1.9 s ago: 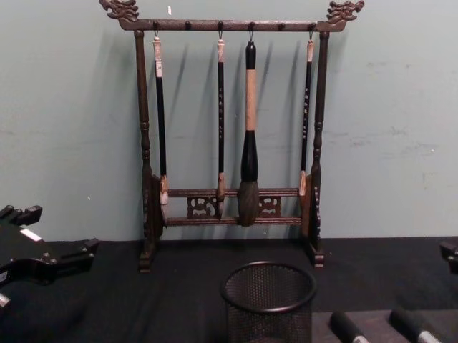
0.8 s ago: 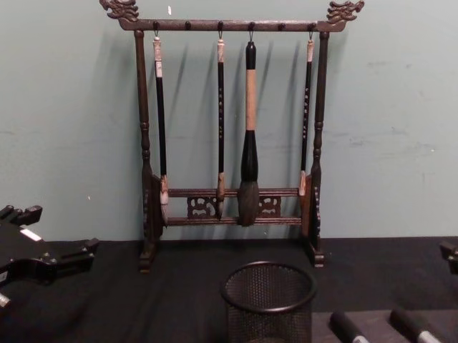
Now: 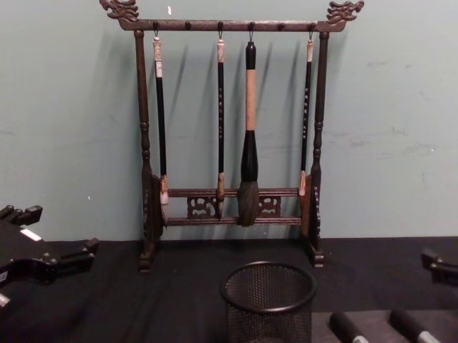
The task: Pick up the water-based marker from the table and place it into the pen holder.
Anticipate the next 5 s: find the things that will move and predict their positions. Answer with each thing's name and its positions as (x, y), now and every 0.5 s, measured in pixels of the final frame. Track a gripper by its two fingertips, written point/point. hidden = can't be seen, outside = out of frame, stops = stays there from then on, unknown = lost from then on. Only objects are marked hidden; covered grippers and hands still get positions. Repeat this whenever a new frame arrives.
black and silver marker: (419, 333) (419, 333) (419, 333) (419, 333) (419, 333) (419, 333) (419, 333) (420, 333) (424, 329) (426, 310) (429, 292)
robot's right gripper: (428, 258)/outside (413, 290)/outside (407, 314)/(455, 288) (406, 330)/(454, 307) outside/(451, 319) outside/(451, 324) outside/(448, 325) (418, 340)/(437, 330) (423, 338)/(434, 332) (421, 321)/(432, 316) (413, 281)/(424, 276)

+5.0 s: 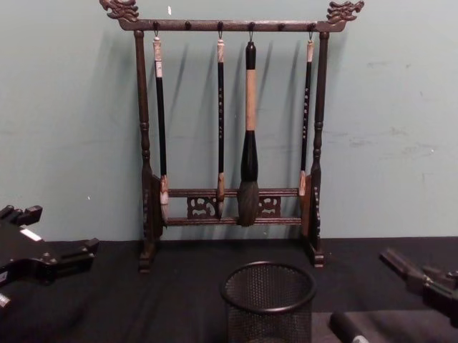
black and silver marker: (429, 292) (396, 264) (364, 236) (324, 223) (286, 222) (268, 230) (258, 242) (250, 280) (247, 299) stops
robot's right gripper: (413, 281)/(424, 276) (386, 250)/(396, 245) (344, 218)/(354, 213) (302, 199)/(313, 195) (261, 207)/(272, 202) (239, 203)/(250, 198) (234, 204)/(245, 198) (225, 206)/(252, 193) (215, 212)/(263, 189) (221, 212)/(270, 188) (261, 213)/(309, 193)

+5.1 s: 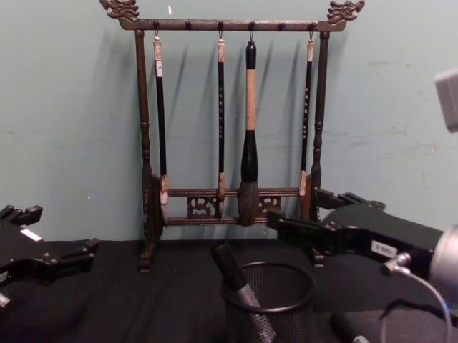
robot's right gripper: (271, 217)/(318, 197) (311, 225)/(361, 205) (325, 236)/(378, 218) (325, 260)/(378, 243) (322, 290)/(375, 271) (322, 316)/(374, 295) (323, 330)/(375, 308) (321, 338)/(372, 316) (321, 339)/(372, 316) (330, 334)/(363, 319) (342, 329)/(355, 323)

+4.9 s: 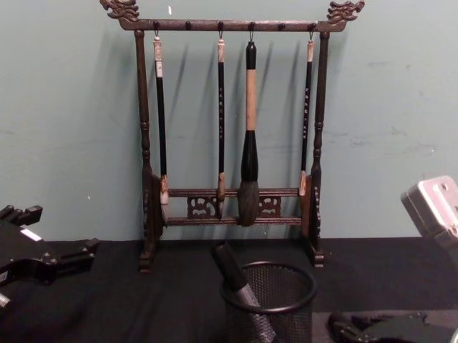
black and silver marker: (352, 334) (353, 332) (364, 324) (374, 302) (371, 273) (353, 244) (326, 227) (305, 225) (287, 229) (270, 233) (265, 227)
robot's right gripper: (341, 329)/(355, 323) (342, 329)/(355, 323) (338, 302)/(351, 297) (338, 268)/(351, 264) (333, 241)/(346, 237) (316, 202)/(329, 199) (291, 191)/(304, 187) (256, 186)/(269, 181) (240, 196)/(253, 192) (234, 198)/(247, 194) (228, 193)/(241, 188)

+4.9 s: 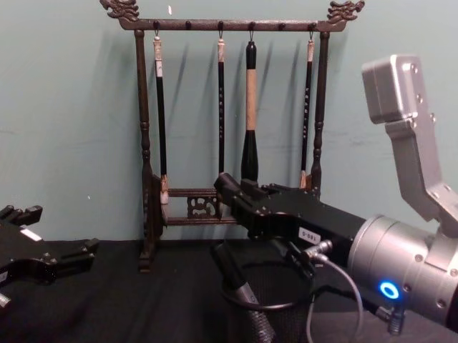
black and silver marker: (266, 227) (264, 227) (263, 265) (263, 292) stops
robot's right gripper: (229, 193)/(242, 188) (227, 193)/(241, 188) (220, 195)/(246, 186) (208, 199)/(258, 182) (212, 202)/(265, 185) (230, 208)/(283, 191) (264, 207)/(316, 191) (311, 206)/(365, 197) (337, 208)/(392, 200) (356, 231)/(411, 222) (361, 248)/(417, 235)

